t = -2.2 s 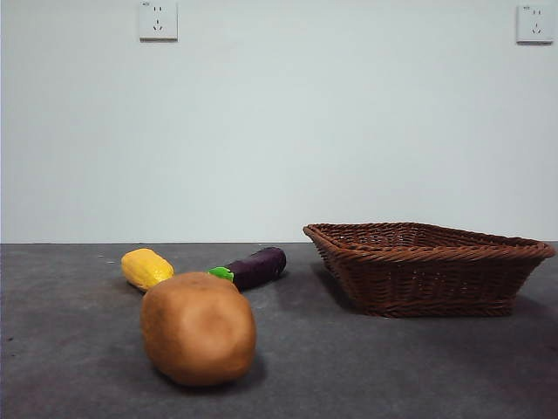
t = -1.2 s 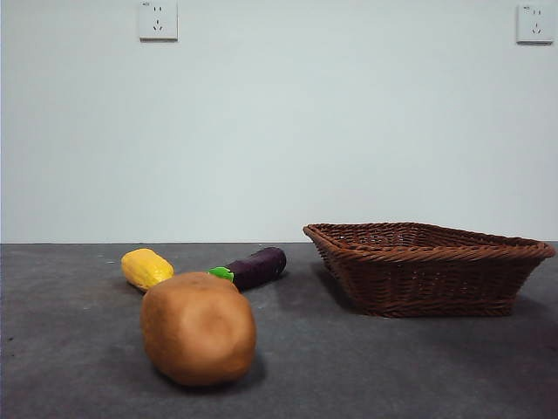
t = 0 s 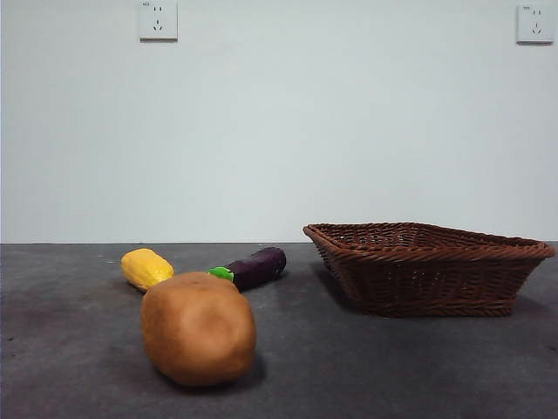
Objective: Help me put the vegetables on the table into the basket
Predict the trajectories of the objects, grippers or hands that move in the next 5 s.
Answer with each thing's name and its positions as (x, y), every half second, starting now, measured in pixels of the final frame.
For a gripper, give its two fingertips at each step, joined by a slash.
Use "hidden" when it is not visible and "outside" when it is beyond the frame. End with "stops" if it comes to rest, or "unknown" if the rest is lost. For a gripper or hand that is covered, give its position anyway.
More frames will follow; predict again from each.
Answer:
yellow corn cob: (146, 270) (146, 270) (146, 270) (146, 270) (146, 270) (146, 270) (146, 270) (146, 270) (146, 270) (143, 270) (184, 180)
brown wicker basket: (428, 268) (428, 268) (428, 268) (428, 268) (428, 268) (428, 268) (430, 261) (445, 193) (457, 137) (463, 122) (465, 133)
left gripper: outside (4, 30)/(7, 21) (27, 60)/(31, 51) (62, 109)/(67, 99) (59, 124)/(65, 114) (56, 153)/(62, 145) (35, 176)/(58, 166) (64, 223)/(135, 204) (94, 265)/(163, 251) (104, 277)/(163, 267) (157, 188)/(201, 172)
right gripper: outside outside outside (465, 157)/(546, 196) (439, 229)/(514, 242) (450, 259)/(485, 260) (465, 246)/(475, 242) (482, 172)/(492, 168) (497, 118)/(507, 114) (508, 106)/(518, 102) (508, 114)/(517, 110)

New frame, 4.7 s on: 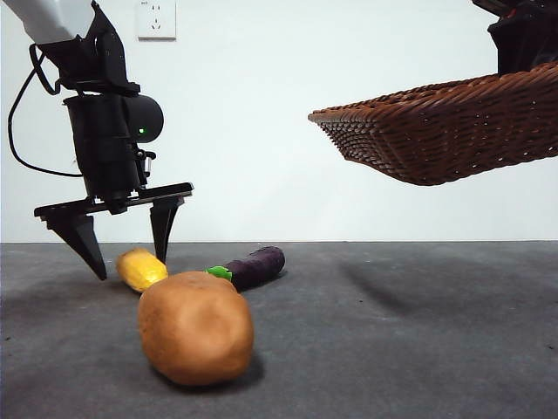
yellow corn cob: (141, 270) (203, 140) (265, 102) hidden hidden (353, 152) (354, 152) (356, 153) (356, 154) hidden (287, 134)
brown potato: (198, 328) (198, 328) (198, 328) (198, 328) (198, 328) (198, 328) (198, 328) (194, 325) (241, 193) (340, 34) (358, 92)
brown wicker basket: (464, 120) (466, 139) (408, 134) (377, 123) (412, 128) (443, 137) (446, 140) (448, 141) (451, 141) (428, 125) (396, 120)
left gripper: (105, 279)/(162, 270) (180, 148)/(217, 130) (245, 107)/(281, 91) (243, 108)/(301, 73) (167, 113)/(249, 68) (106, 182)/(219, 140) (104, 302)/(246, 262) (123, 347)/(252, 319) (203, 220)/(283, 196) (310, 72)/(380, 31) (320, 82)/(404, 15)
right gripper: (511, 105)/(521, 101) (507, 118)/(516, 113) (444, 108)/(453, 103) (411, 100)/(421, 95) (447, 108)/(456, 102) (475, 116)/(485, 109) (475, 120)/(486, 111) (476, 122)/(487, 113) (479, 123)/(490, 115) (463, 116)/(474, 108) (432, 105)/(443, 98)

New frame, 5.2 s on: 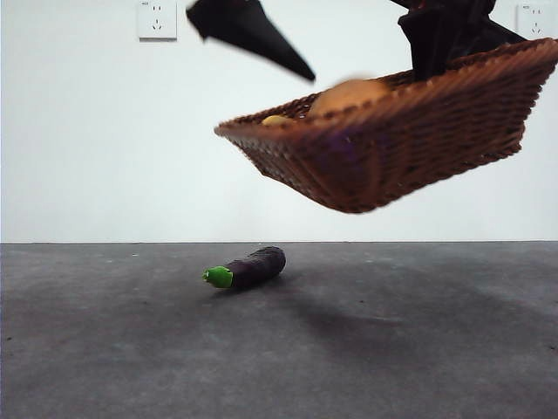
yellow corn cob: (287, 134) (384, 158) (411, 160) (416, 161) (416, 161) hidden hidden hidden hidden hidden (370, 249)
brown potato: (354, 117) (422, 151) (447, 154) (452, 155) (452, 155) (411, 138) (316, 99) (283, 88) (333, 138) (375, 220) (389, 250)
purple eggplant: (248, 269) (248, 269) (248, 269) (247, 269) (262, 231) (277, 80) (305, 42) hidden hidden (403, 216) (408, 251)
brown wicker basket: (391, 125) (471, 144) (494, 148) (499, 148) (499, 148) (470, 134) (383, 109) (354, 101) (403, 145) (436, 230) (439, 268)
left gripper: (314, 79)/(397, 0) (186, 74)/(265, 58) (213, 223)/(277, 214) (221, 270)/(266, 272) (240, 231)/(272, 233) (252, 82)/(293, 77) (284, 45)/(326, 43) (267, 65)/(342, 26) outside outside outside
right gripper: (425, 103)/(435, 96) (510, 128)/(519, 120) (537, 130)/(546, 122) (542, 130)/(552, 122) (542, 130)/(552, 122) (513, 121)/(522, 114) (429, 95)/(439, 90) (402, 85)/(412, 80) (437, 125)/(447, 119) (470, 211)/(479, 206) (475, 255)/(488, 251)

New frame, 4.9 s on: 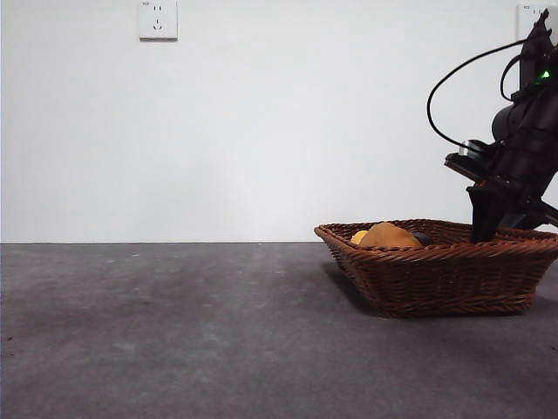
right gripper: (476, 254)/(485, 250) (473, 258)/(494, 255) outside outside outside outside (524, 25)/(530, 28) (522, 23)/(527, 25) (521, 23)/(527, 25) (521, 23)/(527, 25) outside

